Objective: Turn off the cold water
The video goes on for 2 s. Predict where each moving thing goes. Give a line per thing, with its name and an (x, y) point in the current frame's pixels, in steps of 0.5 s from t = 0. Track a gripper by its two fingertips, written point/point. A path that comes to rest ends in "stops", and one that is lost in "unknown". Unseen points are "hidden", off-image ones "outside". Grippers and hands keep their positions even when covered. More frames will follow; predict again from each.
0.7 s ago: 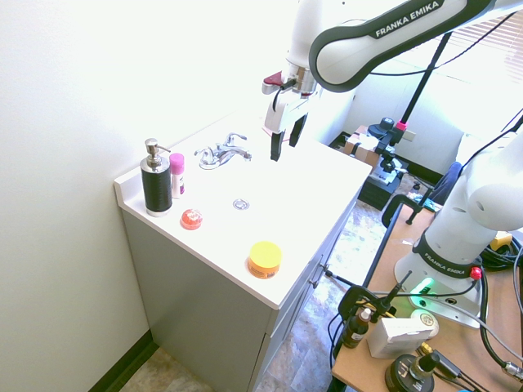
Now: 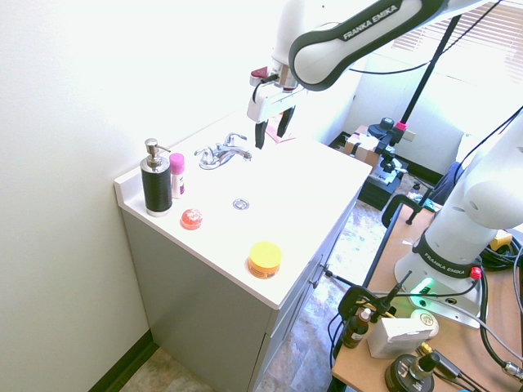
robot gripper: (259, 148)/(279, 136) (239, 140)/(260, 129) (239, 139)/(260, 128) (243, 137)/(264, 127) (243, 134)/(265, 123)

